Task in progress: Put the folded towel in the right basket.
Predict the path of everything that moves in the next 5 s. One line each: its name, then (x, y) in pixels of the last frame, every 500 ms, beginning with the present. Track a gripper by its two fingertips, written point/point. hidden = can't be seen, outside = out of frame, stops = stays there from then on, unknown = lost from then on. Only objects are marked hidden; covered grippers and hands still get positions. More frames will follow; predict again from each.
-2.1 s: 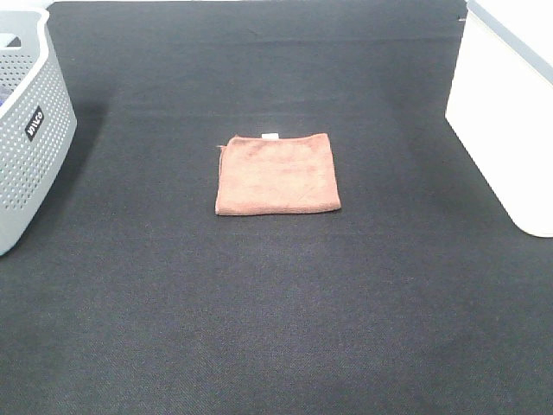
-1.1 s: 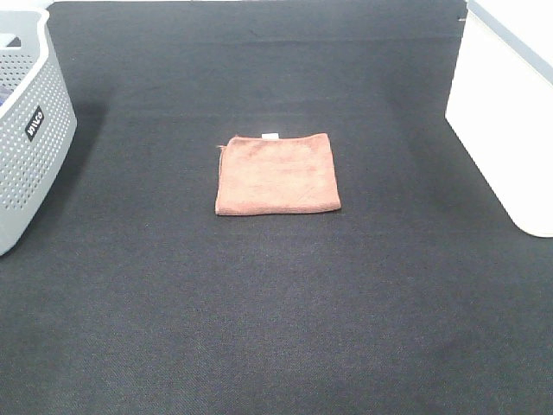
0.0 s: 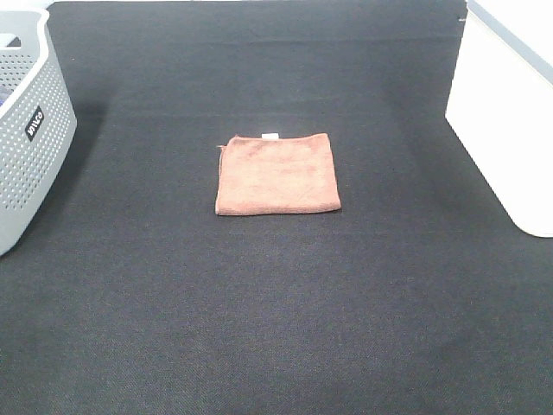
black robot gripper: outside outside outside outside outside outside outside outside (320, 135)/(363, 148) (312, 152)/(350, 160) (305, 168)/(336, 171)

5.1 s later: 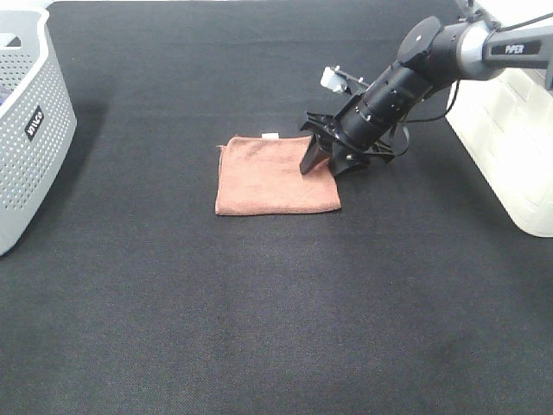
folded orange towel: (277, 175) (276, 173) (310, 139) (382, 39) (498, 10) hidden hidden hidden hidden hidden hidden
black robot gripper: (303, 173)/(333, 175) (307, 173)/(313, 172) (317, 108)/(322, 106) outside outside outside outside outside outside outside outside

